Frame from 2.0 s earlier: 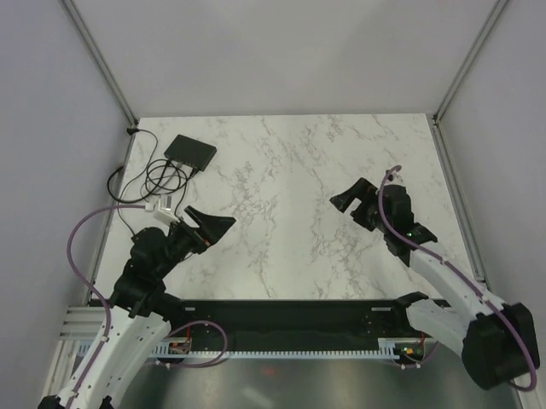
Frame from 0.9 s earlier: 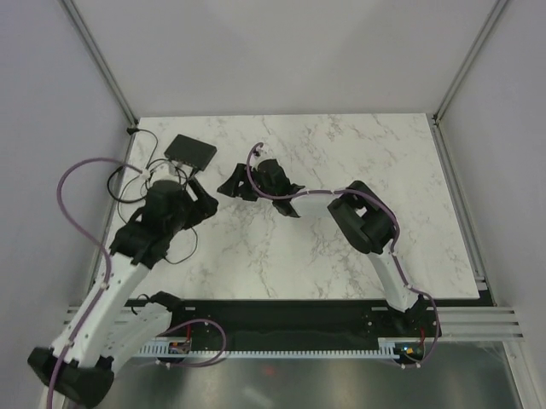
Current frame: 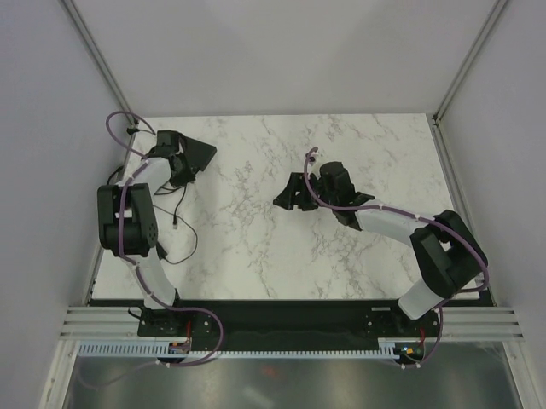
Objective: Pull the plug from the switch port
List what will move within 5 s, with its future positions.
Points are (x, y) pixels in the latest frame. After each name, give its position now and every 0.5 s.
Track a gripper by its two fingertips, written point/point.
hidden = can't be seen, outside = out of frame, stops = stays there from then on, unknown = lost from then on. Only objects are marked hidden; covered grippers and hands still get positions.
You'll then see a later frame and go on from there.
coiled black ethernet cable: (167, 181) (167, 181) (167, 181) (167, 181) (167, 181) (167, 181) (167, 181) (167, 181) (167, 183) (167, 186) (170, 193)
robot's left gripper: (186, 183)/(193, 181) (189, 175)/(190, 174) (187, 198)/(187, 198) (189, 224)/(189, 224) (168, 150)/(183, 140) (185, 159)/(192, 156) (189, 172)/(193, 171) (189, 174)/(193, 172) (191, 174)/(192, 174) (185, 182)/(192, 180) (189, 183)/(190, 183)
robot's right gripper: (274, 202)/(290, 201) (276, 207)/(291, 205) (276, 207)/(291, 206) (276, 209)/(291, 208) (277, 211)/(293, 210) (280, 215)/(295, 214) stops

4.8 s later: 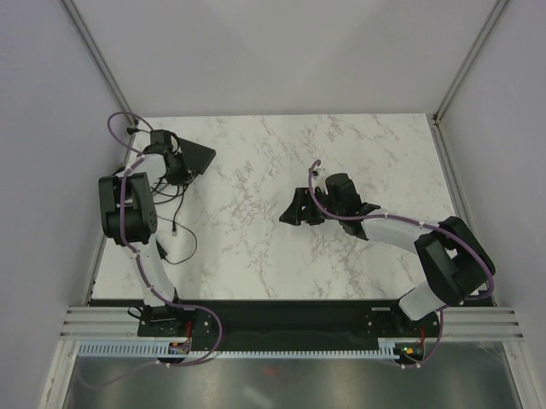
black network switch: (189, 155) (189, 165) (209, 192) stops
coiled black ethernet cable: (167, 188) (175, 202) (186, 236) stops
thin grey ethernet cable: (160, 201) (167, 213) (175, 241) stops
robot's left gripper: (188, 183)/(189, 182) (195, 194)/(195, 194) (207, 223)/(209, 222) (195, 202)/(207, 195) (176, 194)/(180, 189) (167, 188)/(170, 183) (170, 202)/(178, 190) (168, 199)/(176, 192) (168, 204)/(177, 197) (172, 205)/(181, 199) (159, 195)/(172, 188)
robot's right gripper: (281, 219)/(296, 217) (278, 213)/(293, 212) (256, 196)/(271, 195) (217, 178)/(227, 174) (204, 193)/(210, 189) (207, 192)/(213, 190) stops

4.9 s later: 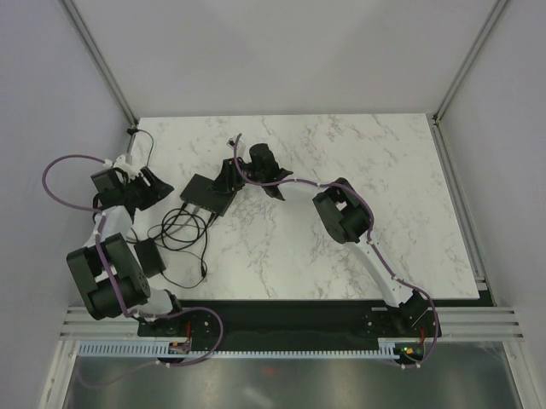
robot's left gripper: (159, 195)/(172, 188) (167, 200)/(176, 195) (156, 201)/(167, 195) (161, 200)/(168, 195) (162, 199)/(170, 194) (164, 202)/(172, 197) (165, 183)/(179, 175) (186, 188)/(200, 180) (184, 187)/(199, 181) (173, 191)/(191, 184) (176, 195)/(192, 189)
robot's right gripper: (209, 191)/(214, 188) (209, 190)/(215, 188) (209, 190)/(215, 188) (209, 190)/(215, 187) (210, 189)/(215, 187) (210, 189)/(215, 187) (221, 197)/(230, 194) (231, 196)/(242, 195) (224, 193)/(234, 194) (220, 185)/(230, 187) (217, 179)/(226, 180)

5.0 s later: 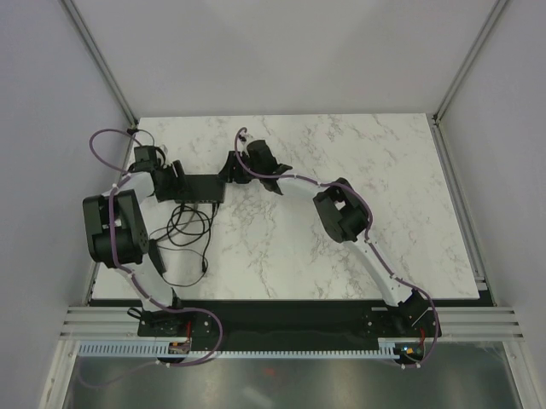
coiled black ethernet cable: (192, 228) (204, 231) stops
thin grey ethernet cable: (177, 237) (186, 240) stops
black power adapter: (151, 258) (161, 268) (165, 272) stops
robot's left gripper: (177, 197)/(192, 190) (181, 203)/(197, 194) (192, 178)/(194, 177) (201, 185)/(203, 184) (213, 190)/(215, 189) (219, 194)/(219, 194) (216, 198)/(216, 198) (218, 198)/(218, 198) stops
robot's right gripper: (216, 179)/(225, 179) (222, 178)/(236, 178) (241, 194)/(248, 196) (228, 204)/(232, 206) (226, 203)/(229, 204) stops

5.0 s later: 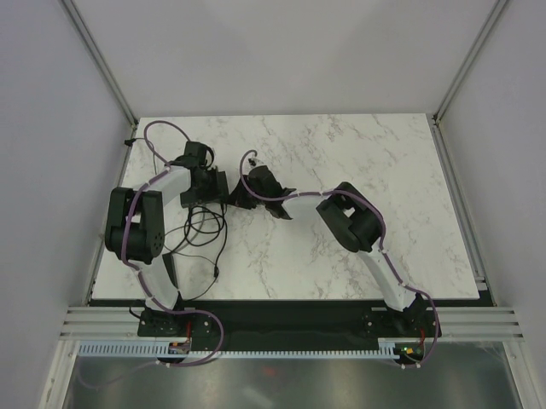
thin grey ethernet cable: (189, 240) (189, 239) (189, 238) (191, 236) (196, 238) (199, 241) stops
robot's left gripper: (221, 201)/(221, 201) (223, 202)/(223, 202) (222, 202)/(222, 202) (222, 200)/(222, 200) (219, 198)/(219, 198) (210, 177)/(213, 177) (208, 182)/(215, 181) (210, 176)/(218, 173) (205, 181)/(212, 178) stops
robot's right gripper: (226, 203)/(226, 203) (228, 205)/(228, 205) (227, 206)/(227, 206) (228, 226)/(228, 226) (237, 219)/(237, 219) (235, 249)/(235, 249) (236, 228)/(247, 225) (228, 190)/(237, 191) (222, 197)/(228, 198) (223, 202)/(228, 203) (221, 202)/(226, 204)

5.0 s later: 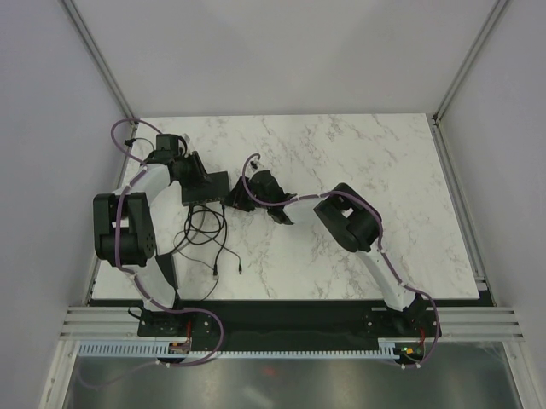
coiled black ethernet cable: (207, 228) (207, 228) (206, 228) (204, 227) (204, 229) (207, 231) (215, 225) (243, 207) (304, 151) (316, 159) (318, 163)
robot's left gripper: (205, 185)/(212, 181) (207, 187)/(213, 184) (207, 188)/(214, 185) (208, 190)/(215, 187) (210, 190)/(216, 187) (210, 189)/(216, 186) (206, 177)/(212, 173) (204, 173)/(210, 170) (202, 173)/(208, 170) stops
robot's right gripper: (221, 202)/(226, 204) (220, 200)/(224, 202) (220, 201)/(222, 202) (219, 200)/(220, 201) (220, 204)/(221, 204) (222, 211)/(223, 212) (233, 196)/(233, 196) (260, 175)/(260, 175) (334, 129)/(335, 130) (341, 144)/(342, 144) (337, 142)/(350, 150)

